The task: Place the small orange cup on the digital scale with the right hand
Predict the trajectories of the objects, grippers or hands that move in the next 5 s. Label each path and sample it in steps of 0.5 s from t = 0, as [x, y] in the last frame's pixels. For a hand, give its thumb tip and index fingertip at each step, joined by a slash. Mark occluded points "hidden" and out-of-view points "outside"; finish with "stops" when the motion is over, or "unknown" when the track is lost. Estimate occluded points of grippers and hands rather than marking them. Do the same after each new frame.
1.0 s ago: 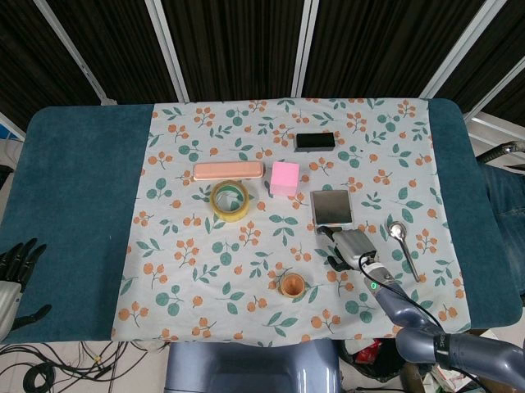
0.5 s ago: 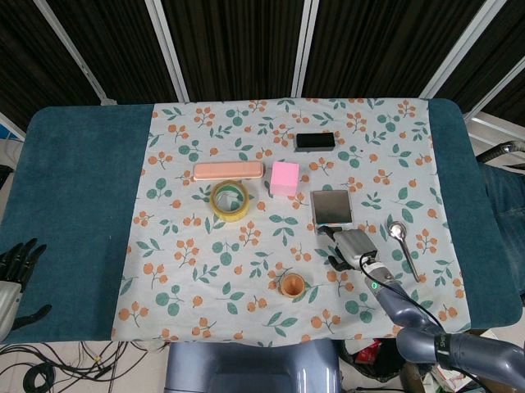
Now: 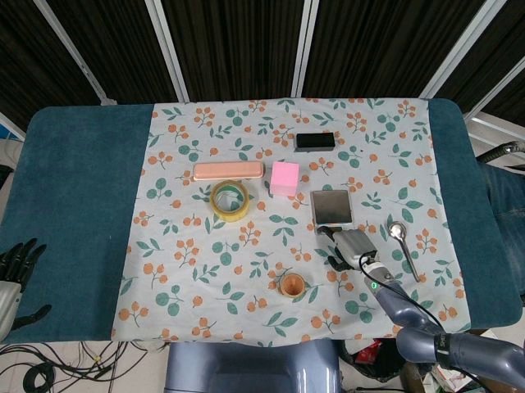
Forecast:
small orange cup: [292, 286] [292, 286] [292, 286] [292, 286] [292, 286] [292, 286] [293, 284] [306, 262] [341, 217] [351, 201] [345, 201]
right robot hand: [329, 257]/[318, 232] [330, 257]/[318, 232] [329, 257]/[317, 230] [326, 255]/[317, 220] [321, 278]/[306, 235] [303, 304]/[281, 258] [293, 299]/[275, 263] [303, 275]/[294, 250] [336, 229]/[332, 204] [345, 212]/[342, 189] [340, 212]/[337, 184]

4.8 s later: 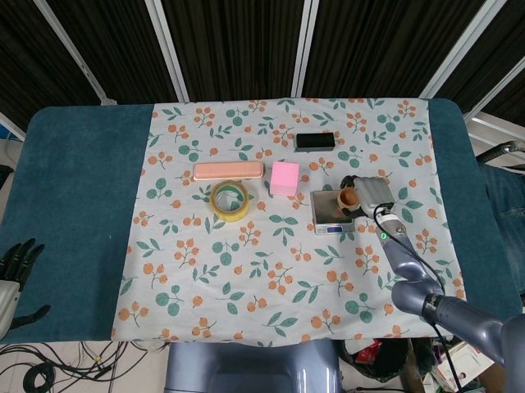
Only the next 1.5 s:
small orange cup: [349, 200] [340, 203] stops
right robot hand: [343, 210]/[340, 187] [335, 216]/[331, 180] [333, 218]/[331, 170] [369, 251]/[371, 194]

